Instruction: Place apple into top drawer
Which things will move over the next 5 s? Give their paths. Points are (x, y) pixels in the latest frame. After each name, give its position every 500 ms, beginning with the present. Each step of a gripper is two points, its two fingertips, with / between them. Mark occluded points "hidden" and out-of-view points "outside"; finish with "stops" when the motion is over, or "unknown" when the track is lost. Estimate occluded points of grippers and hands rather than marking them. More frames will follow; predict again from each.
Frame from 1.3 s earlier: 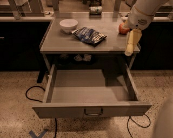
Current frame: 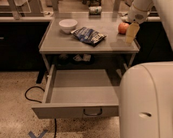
robot gripper with yellow fingers: (128, 45)/(122, 19) (129, 41)/(123, 16) (127, 40)/(121, 17) (125, 38)/(120, 16) (124, 35)/(120, 15) (123, 31)/(120, 13) (121, 31)/(119, 13) (120, 35)/(119, 16) (116, 38)/(119, 18) (114, 36)/(119, 18) (112, 33)/(119, 18)

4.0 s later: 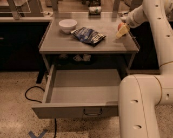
red apple: (123, 28) (123, 28) (123, 28) (123, 28) (123, 28) (123, 28) (123, 28) (119, 27) (119, 28) (119, 26) (121, 20)
robot gripper with yellow fingers: (116, 38)/(119, 18) (114, 36)/(119, 18) (112, 33)/(119, 18) (111, 32)/(119, 18) (110, 33)/(119, 18) (110, 33)/(119, 18) (110, 33)/(119, 18) (113, 31)/(118, 23) (113, 31)/(117, 23) (113, 30)/(118, 21) (115, 24)/(119, 15)

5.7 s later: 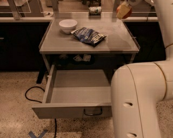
red apple: (124, 12) (133, 3) (140, 0) (145, 0) hidden hidden (161, 0) (162, 0) (162, 2) (161, 6) (159, 9)
robot gripper with yellow fingers: (118, 18)/(122, 7) (126, 7)/(130, 2) (134, 3)/(138, 0) (139, 2)/(143, 0) outside outside (155, 2)/(159, 0) (156, 6)/(156, 0) (154, 12)/(156, 1) (152, 19)/(156, 1) (150, 26)/(157, 2)

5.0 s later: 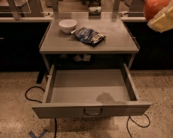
red apple: (159, 9) (159, 9) (159, 9) (159, 9) (159, 9) (159, 9) (159, 14) (149, 25) (143, 32) (136, 49) (121, 72)
robot gripper with yellow fingers: (150, 26)/(157, 2) (150, 26)/(157, 2) (150, 26)/(157, 2) (150, 26)/(157, 2) (150, 26)/(157, 2) (150, 26)/(157, 2) (148, 32)/(156, 6) (139, 42)/(148, 15) (135, 44)/(142, 22) (128, 60)/(135, 41) (114, 81)/(121, 65)

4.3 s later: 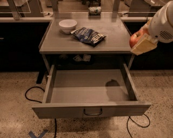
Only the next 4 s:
red apple: (141, 42) (126, 65) (120, 76) (116, 80) (105, 82) (98, 82) (96, 82) stops
robot gripper with yellow fingers: (132, 52)/(139, 32) (119, 74)/(126, 57) (115, 85)/(121, 69) (111, 89)/(117, 73) (100, 90)/(105, 76) (93, 89)/(98, 77) (92, 89)/(97, 77) stops

